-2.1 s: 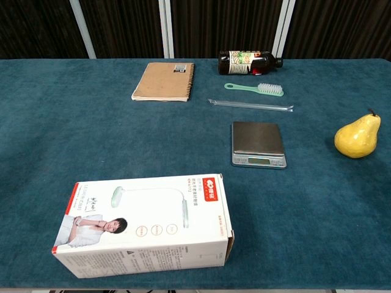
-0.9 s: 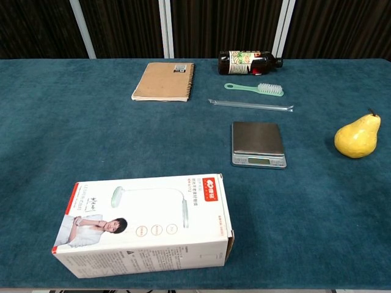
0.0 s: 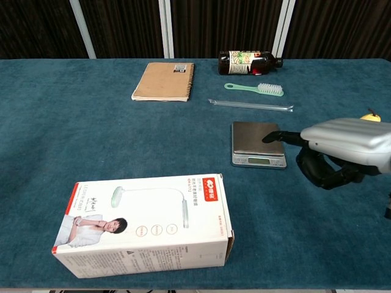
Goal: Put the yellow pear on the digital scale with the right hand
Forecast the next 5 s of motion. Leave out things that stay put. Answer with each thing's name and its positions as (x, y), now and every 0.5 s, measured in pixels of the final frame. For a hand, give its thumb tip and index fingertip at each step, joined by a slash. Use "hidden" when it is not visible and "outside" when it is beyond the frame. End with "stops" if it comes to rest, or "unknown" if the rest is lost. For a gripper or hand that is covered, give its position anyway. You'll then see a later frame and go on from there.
right robot hand: (300, 157)/(263, 141) (260, 165)/(228, 150) (257, 164)/(227, 150) (262, 166)/(232, 153) (267, 169)/(237, 156) (267, 171)/(237, 158) (265, 173)/(235, 159) (265, 175)/(235, 159) (265, 175)/(235, 159) (263, 167)/(232, 148) (259, 153)/(229, 128)

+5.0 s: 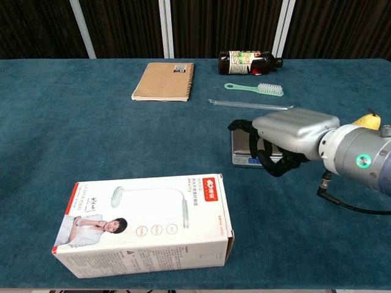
yellow pear: (358, 137) (358, 137) (358, 137) (358, 137) (358, 137) (358, 137) (357, 137) (354, 135) (325, 115) (281, 106) (256, 115)
right robot hand: (259, 153)/(229, 128) (285, 129)/(256, 76) (333, 126)/(301, 72) (371, 121)/(359, 69) (377, 130)/(380, 83) (357, 140)/(364, 96) (345, 144)/(353, 102) (341, 142)/(351, 99) (313, 123)/(322, 77) (269, 116)/(274, 68) (244, 126)/(248, 78)

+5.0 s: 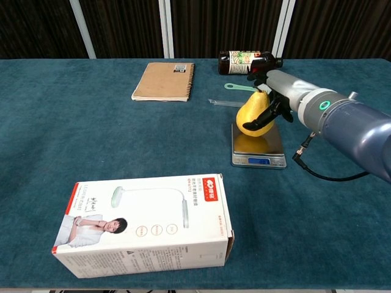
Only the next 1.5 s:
right robot hand: (243, 126)/(247, 78) (250, 129)/(252, 82) (254, 127)/(254, 79) (259, 112)/(257, 59)

